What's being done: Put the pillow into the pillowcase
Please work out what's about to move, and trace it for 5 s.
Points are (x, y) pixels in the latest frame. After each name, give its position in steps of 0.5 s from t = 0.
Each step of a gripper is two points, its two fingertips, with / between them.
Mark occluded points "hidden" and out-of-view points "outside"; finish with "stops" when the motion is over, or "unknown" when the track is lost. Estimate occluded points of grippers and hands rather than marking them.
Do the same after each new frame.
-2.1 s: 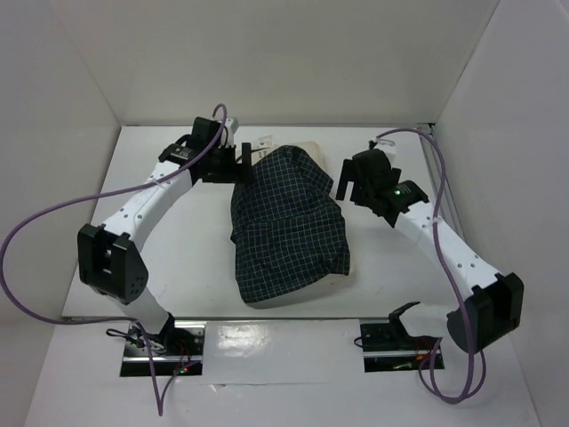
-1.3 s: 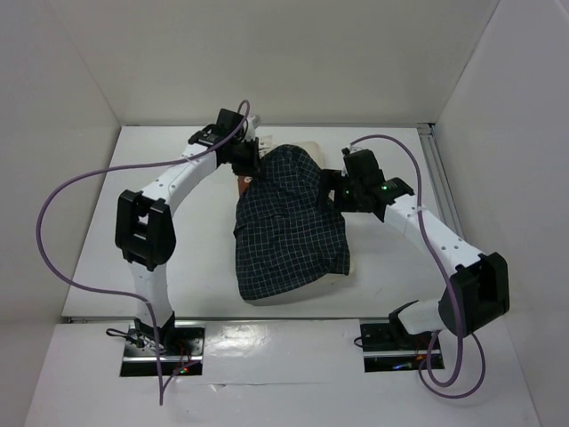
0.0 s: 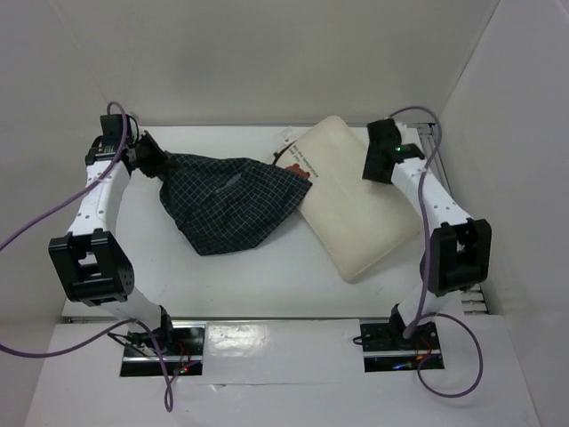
cream pillow with bear print: (348, 197) (351, 200) (371, 202) (377, 202) stops
dark checked pillowcase: (230, 199) (225, 206) (224, 207) (218, 191) (209, 170) (202, 151) (222, 202) (227, 243) (228, 240) (234, 235) (237, 234)
robot's left gripper: (176, 164)/(176, 164) (178, 173)/(178, 173) (180, 172)/(180, 172) (178, 176)/(178, 176) (178, 178)/(178, 178) (164, 117)/(164, 117) (162, 187)/(186, 173) (203, 211)/(221, 207) (207, 238)/(225, 236) (224, 243)/(242, 244) (237, 235)/(247, 236)
robot's right gripper: (371, 179)/(386, 181) (305, 205)/(332, 202) (353, 217)/(361, 218) (253, 218)/(280, 218) (249, 224)/(249, 224) (267, 149)/(267, 149) (273, 215)/(298, 212) (283, 237)/(308, 233) (280, 258)/(287, 256) (299, 245)/(299, 245) (302, 242)/(302, 242)

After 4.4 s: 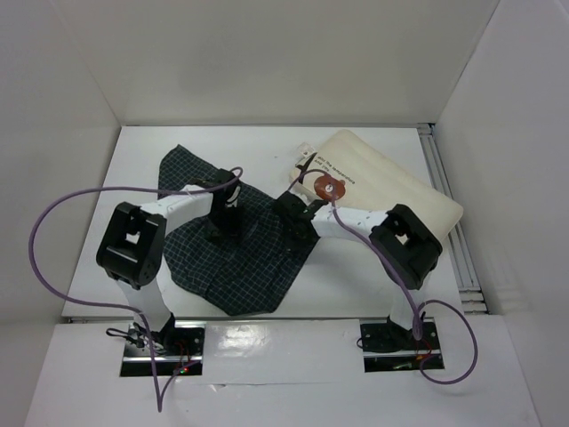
dark checked pillowcase: (233, 236) (236, 235) (239, 233) (240, 232) (241, 232) (241, 232) (241, 232) (241, 232) (241, 232) (241, 230) (245, 227)
robot's left gripper: (219, 243)/(238, 244) (233, 236)/(249, 237) (241, 235)/(243, 236) (242, 227)/(242, 227) (230, 225)/(256, 229) (227, 227)/(247, 231) (229, 228)/(241, 229) (232, 232)/(248, 233) (234, 233)/(241, 233) (241, 209)/(241, 209) (245, 196)/(245, 196)
robot's right gripper: (294, 250)/(294, 250) (302, 242)/(302, 242) (304, 241)/(304, 241) (305, 241)/(305, 241) (304, 241)/(304, 241) (304, 241)/(304, 241) (305, 241)/(305, 241) (304, 240)/(304, 240) (304, 240)/(304, 240) (296, 229)/(319, 226) (318, 180)/(342, 181)

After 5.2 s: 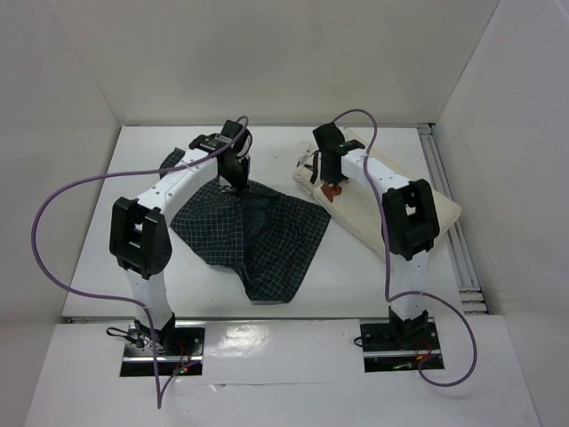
cream pillow with bear print: (377, 200) (360, 216) (338, 241) (336, 248) (335, 248) (327, 242) (324, 234) (324, 232) (324, 233) (324, 232) (327, 215)
dark checked pillowcase: (246, 226) (245, 226) (244, 226) (243, 226) (243, 225) (238, 218) (237, 209) (237, 207) (237, 207) (237, 207) (236, 201)
robot's left gripper: (244, 197)/(244, 197) (240, 196)/(240, 196) (239, 196)/(239, 196) (239, 208)/(239, 208) (242, 203)/(242, 203) (240, 200)/(240, 200) (237, 203)/(237, 203) (236, 204)/(236, 204) (240, 200)/(240, 200) (239, 200)/(239, 200) (247, 190)/(247, 190)
robot's right gripper: (332, 181)/(332, 181) (329, 189)/(329, 189) (301, 253)/(303, 252) (278, 235)/(302, 222) (277, 236)/(277, 236) (266, 218)/(266, 218) (279, 196)/(279, 196) (278, 191)/(287, 192) (318, 209)/(347, 213) (352, 245)/(356, 247) (357, 206)/(357, 206)

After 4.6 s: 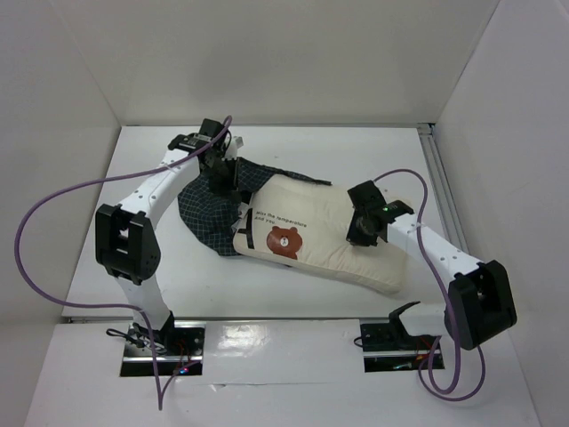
cream pillow with bear print: (324, 232) (328, 209) (326, 209) (325, 208) (326, 206) (330, 202) (330, 200) (326, 198) (321, 206) stops
dark checked pillowcase: (237, 207) (236, 199) (235, 198) (235, 196) (236, 193) (240, 189) (240, 189) (237, 190) (230, 191) stops
robot's left gripper: (239, 200)/(239, 200) (248, 188)/(249, 188) (223, 197)/(246, 192) (217, 256)/(235, 244) (237, 260)/(253, 244) (247, 243)/(260, 228) (252, 236)/(252, 236) (246, 240)/(246, 240) (228, 242)/(231, 240) (216, 214)/(234, 205) (219, 216)/(234, 208)
robot's right gripper: (353, 241)/(353, 241) (353, 204)/(364, 207) (297, 214)/(326, 209) (271, 229)/(279, 224) (280, 206)/(280, 206) (282, 201)/(282, 201) (283, 198)/(283, 198) (278, 188)/(278, 188) (271, 215)/(271, 215) stops

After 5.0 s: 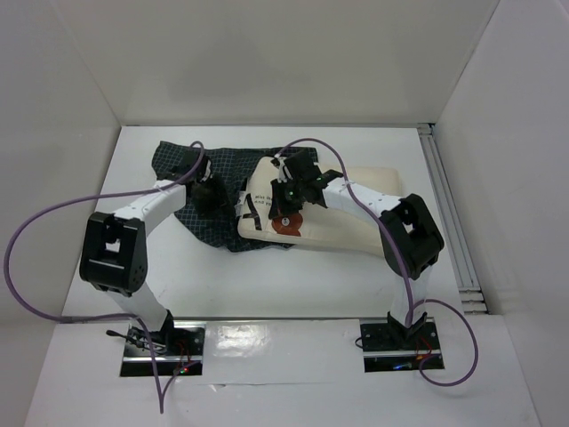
cream pillow with bear print: (321, 206) (321, 205) (319, 204) (315, 203) (312, 202) (312, 203) (312, 203) (311, 205) (307, 213) (306, 216) (289, 216)
robot's left gripper: (218, 216)/(234, 208) (229, 215)/(229, 215) (228, 209)/(228, 209) (234, 212)/(234, 212) (243, 196)/(246, 195) (233, 158)/(252, 152) (244, 169)/(261, 165) (259, 165)/(259, 165) (279, 164)/(279, 164) (275, 167)/(275, 167) (270, 173)/(270, 173)
robot's right gripper: (271, 217)/(271, 217) (271, 216)/(271, 216) (269, 210)/(269, 210) (264, 211)/(264, 211) (255, 209)/(255, 209) (254, 211)/(254, 211) (254, 212)/(254, 212) (253, 212)/(253, 212) (239, 213)/(257, 210) (346, 195)/(372, 208) (352, 226)/(352, 226)

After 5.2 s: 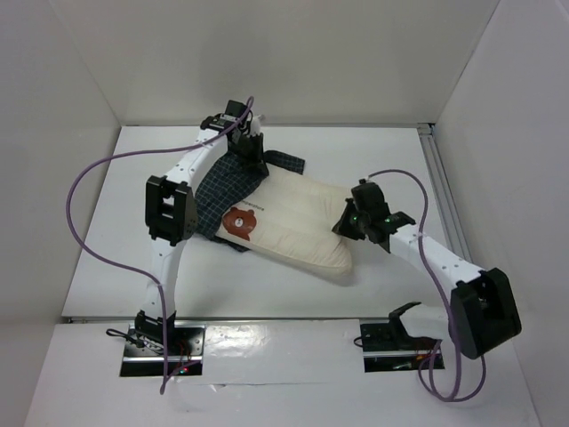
cream pillow with bear print: (280, 216) (287, 226) (288, 228) (288, 228) (288, 228) (288, 225) (283, 214) (274, 200) (278, 192) (268, 210) (265, 216)
dark checked pillowcase: (232, 195) (237, 192) (237, 184) (237, 184) (237, 184) (240, 181) (242, 177) (222, 180) (220, 181) (210, 186) (206, 190)
robot's left gripper: (269, 174)/(269, 174) (288, 180)/(291, 180) (222, 142)/(236, 137) (192, 241)/(206, 227) (210, 253)/(223, 241) (222, 247)/(237, 236) (239, 228)/(239, 228) (241, 232)/(241, 232) (251, 205)/(251, 205) (231, 244)/(249, 241) (224, 183)/(235, 180)
robot's right gripper: (335, 229)/(335, 229) (335, 247)/(335, 247) (300, 200)/(332, 200) (239, 246)/(259, 223) (251, 227)/(251, 227) (251, 220)/(251, 220) (250, 207)/(250, 207) (235, 197)/(235, 197) (246, 160)/(246, 160) (219, 205)/(234, 201) (303, 175)/(329, 181)

